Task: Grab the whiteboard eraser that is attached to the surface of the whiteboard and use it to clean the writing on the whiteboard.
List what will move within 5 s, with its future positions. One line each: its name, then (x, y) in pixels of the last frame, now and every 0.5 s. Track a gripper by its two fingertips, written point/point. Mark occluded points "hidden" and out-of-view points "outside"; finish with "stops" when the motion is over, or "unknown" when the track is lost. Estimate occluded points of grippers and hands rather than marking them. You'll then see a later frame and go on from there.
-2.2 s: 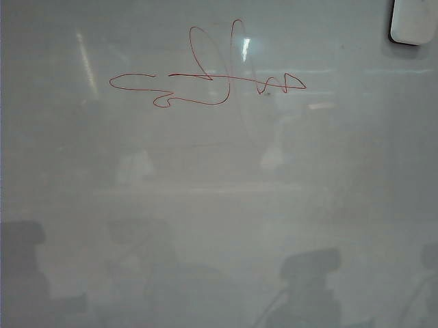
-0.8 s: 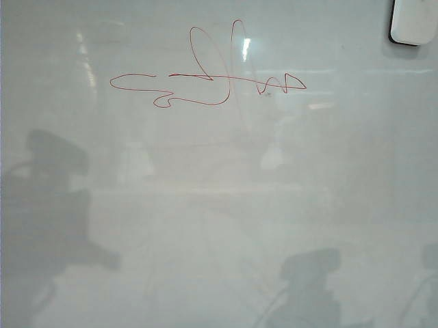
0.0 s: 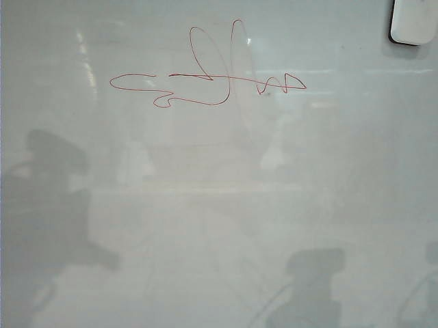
white whiteboard eraser: (414, 20) (414, 20) (414, 20) (414, 20) (414, 20) (414, 20) (414, 20) (414, 20) (414, 20) (412, 20) (405, 20)

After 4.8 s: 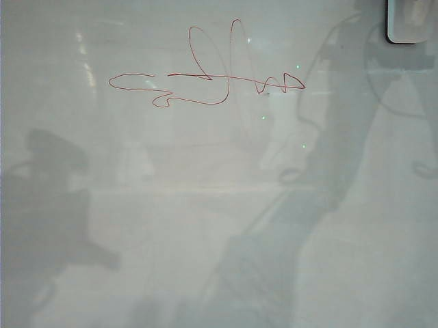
white whiteboard eraser: (409, 20) (400, 20) (399, 20) (400, 20) (400, 20) (401, 7) (327, 7) (272, 5) (242, 19) (204, 59) (153, 75)
robot's right gripper: outside outside (382, 7)/outside (385, 10)/outside (390, 9)/outside outside outside (267, 10)/outside (243, 28)/outside (212, 72)/(221, 39) (159, 97)/(167, 62)

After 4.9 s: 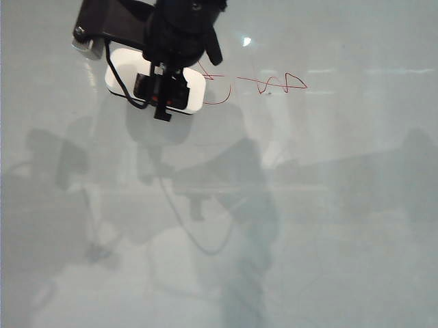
white whiteboard eraser: (155, 81) (139, 41) (147, 68) (170, 78) (202, 49) (289, 18) (343, 22) (330, 65) (318, 81) (282, 86) (258, 65)
robot's right gripper: (161, 99)/(169, 64) (146, 57)/(152, 21) (138, 89)/(141, 53) (185, 98)/(184, 64) (214, 62)/(217, 28) outside outside (317, 69)/(356, 62) (310, 87)/(347, 81) (271, 89)/(304, 86) (244, 60)/(279, 57)

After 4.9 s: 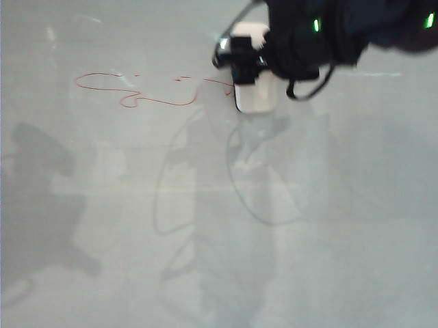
white whiteboard eraser: (253, 68) (280, 50) (300, 71) (297, 85) (299, 85) (296, 82) (254, 83) (206, 87) (153, 85) (103, 85) (89, 91)
robot's right gripper: (244, 69)/(277, 67) (268, 48)/(307, 42) (291, 79)/(330, 69) (281, 92)/(317, 84) (293, 89)/(329, 82) (283, 84)/(318, 78) (245, 84)/(279, 81) (195, 86)/(230, 84) (140, 86)/(176, 86) (92, 87)/(130, 87) (73, 92)/(113, 93)

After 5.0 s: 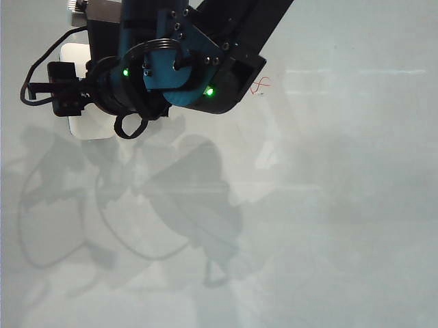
white whiteboard eraser: (88, 92) (110, 97) (155, 100) (200, 85) (216, 62) (214, 97) (229, 82) (244, 53) (216, 127) (228, 78) (212, 48)
robot's right gripper: (76, 93)/(115, 93) (112, 110)/(148, 99) (152, 113)/(184, 96) (199, 104)/(216, 71) (216, 90)/(225, 53) (222, 91)/(228, 55) (234, 136)/(234, 101) (253, 57)/(258, 19) (224, 152)/(225, 118) (269, 73)/(269, 37) (179, 48)/(181, 9)

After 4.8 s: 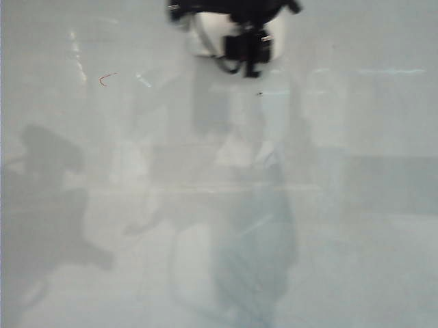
white whiteboard eraser: (237, 36) (176, 67) (116, 98) (117, 106) hidden hidden hidden (404, 2) (394, 20) (379, 46) (368, 49)
robot's right gripper: (241, 52)/(243, 14) (136, 68)/(136, 32) (118, 107)/(117, 73) (128, 137)/(125, 104) (167, 29)/outside outside outside outside (392, 36)/(433, 30) (368, 45)/(405, 40) (354, 51)/(408, 43)

